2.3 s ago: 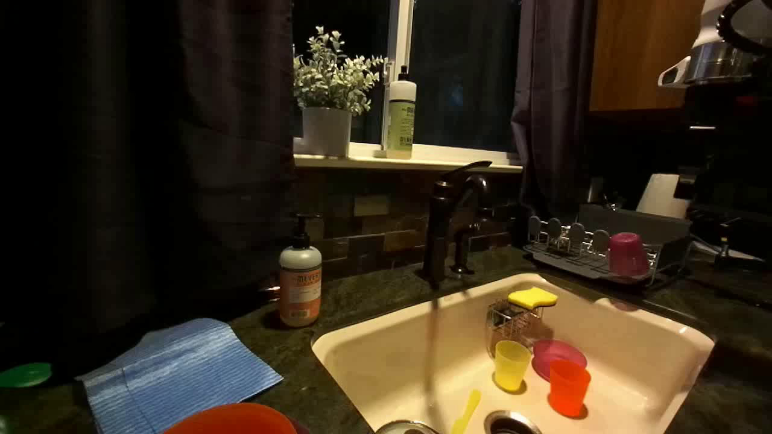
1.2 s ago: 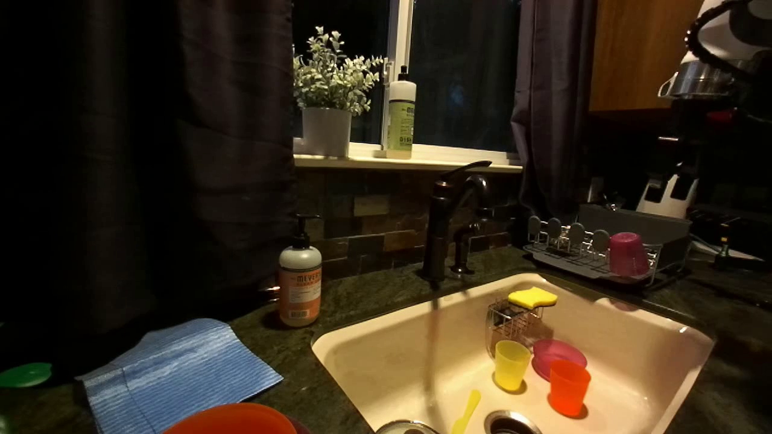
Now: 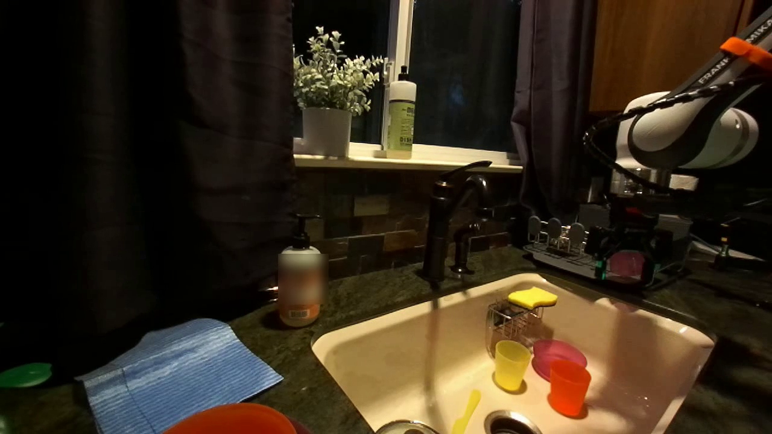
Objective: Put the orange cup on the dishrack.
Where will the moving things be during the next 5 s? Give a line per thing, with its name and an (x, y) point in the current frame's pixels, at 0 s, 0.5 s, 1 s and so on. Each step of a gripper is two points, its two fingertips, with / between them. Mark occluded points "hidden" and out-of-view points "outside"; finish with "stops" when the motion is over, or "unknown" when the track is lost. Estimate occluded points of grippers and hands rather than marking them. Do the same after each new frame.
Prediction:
gripper: (645, 280)/(602, 279) (638, 310)/(595, 310) (633, 309)/(591, 309) (613, 320)/(572, 316) (609, 340)/(570, 337) (595, 350)/(558, 348) (590, 359)/(552, 357) (589, 365)/(551, 361) (589, 373)/(550, 366) (590, 376)/(551, 370) (589, 382)/(550, 375)

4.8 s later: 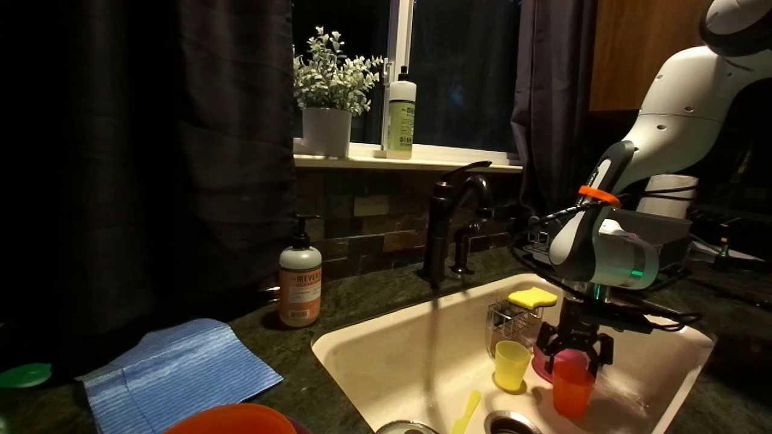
orange cup: (572, 389) (572, 389) (572, 389) (572, 389) (572, 392) (573, 398) (574, 402) stops
gripper: (590, 379)/(550, 373) (587, 383)/(548, 376) (585, 376)/(546, 369) (585, 383)/(547, 376) (581, 390)/(548, 384) (569, 394)/(555, 391) (571, 396)/(553, 393) (583, 400)/(546, 392) (585, 405)/(548, 398) (584, 405)/(547, 398) (588, 412)/(555, 407)

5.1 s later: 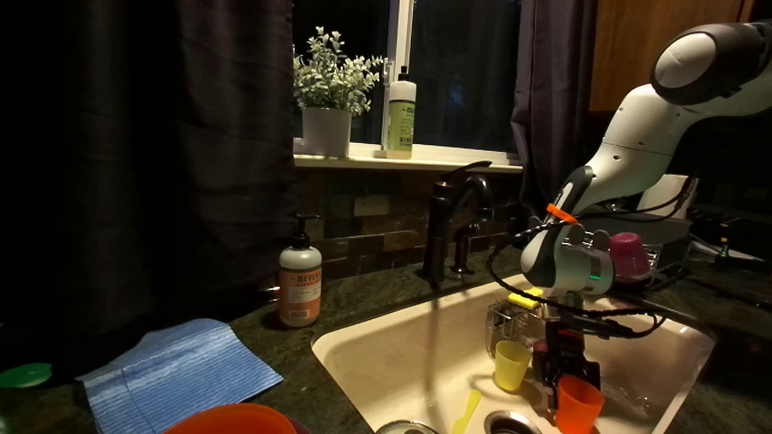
orange cup: (578, 407) (578, 407) (572, 395) (562, 370) (560, 341) (559, 314) (558, 294) (556, 274) (558, 250) (560, 230) (565, 217)
gripper: (587, 413)/(557, 408) (585, 414)/(559, 410) (580, 404)/(553, 400) (568, 377)/(540, 374) (567, 348)/(538, 347) (564, 308)/(538, 311) (561, 279)/(535, 283) (559, 269)/(534, 273) (559, 237)/(536, 247) (558, 214)/(536, 227) (570, 197)/(547, 208)

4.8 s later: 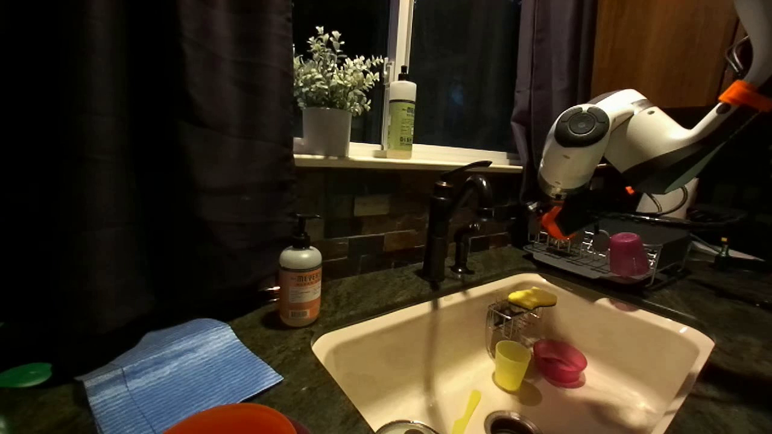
orange cup: (561, 221) (571, 212) (580, 203) (583, 198) (588, 199) (589, 198) hidden hidden hidden hidden hidden
gripper: (561, 205)/(538, 216) (580, 188)/(557, 200) (588, 184)/(563, 196) (590, 175)/(564, 186) (595, 173)/(568, 184) (598, 170)/(571, 181) (615, 158)/(586, 169) (611, 168)/(582, 178) (602, 171)/(575, 180) (601, 174)/(574, 182) (594, 178)/(568, 185)

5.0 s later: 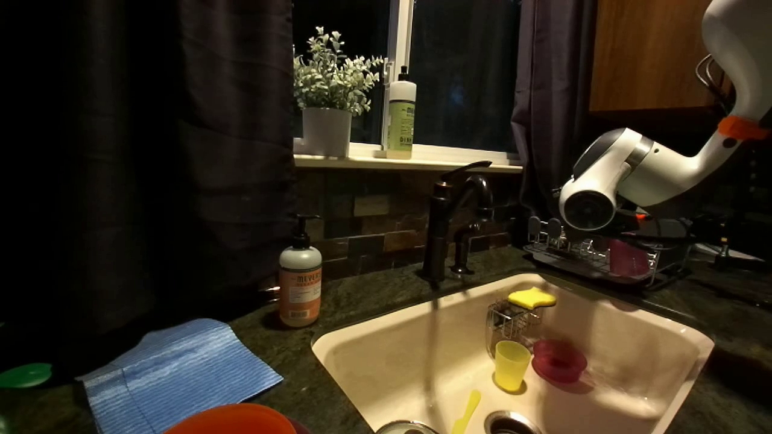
gripper: (594, 178)/(568, 185) (592, 182)/(566, 189) (594, 185)/(569, 192) (597, 184)/(571, 191) (596, 187)/(571, 194) (591, 189)/(566, 196) (589, 191)/(565, 198) (590, 192)/(565, 199) (590, 195)/(566, 202) (586, 197)/(562, 204) (581, 200)/(557, 206)

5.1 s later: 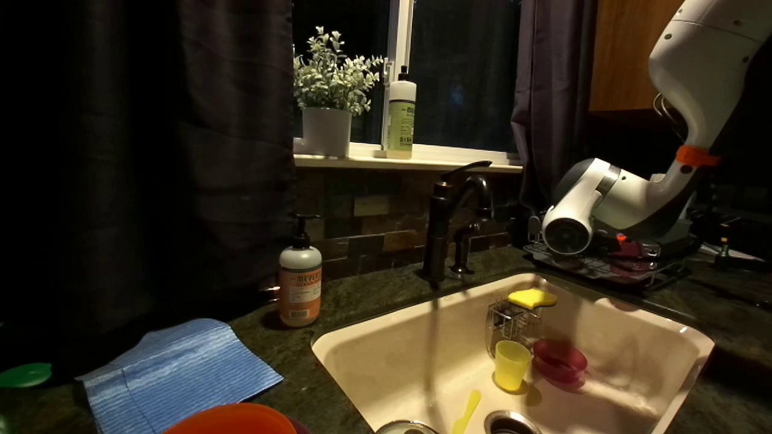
gripper: (581, 200)/(557, 207) (585, 201)/(550, 210) (587, 199)/(551, 207) (601, 193)/(564, 201) (604, 186)/(565, 190) (625, 166)/(584, 175) (641, 162)/(599, 172) (641, 175)/(598, 178) (647, 173)/(603, 177) (640, 181)/(598, 185) (640, 180)/(600, 187)

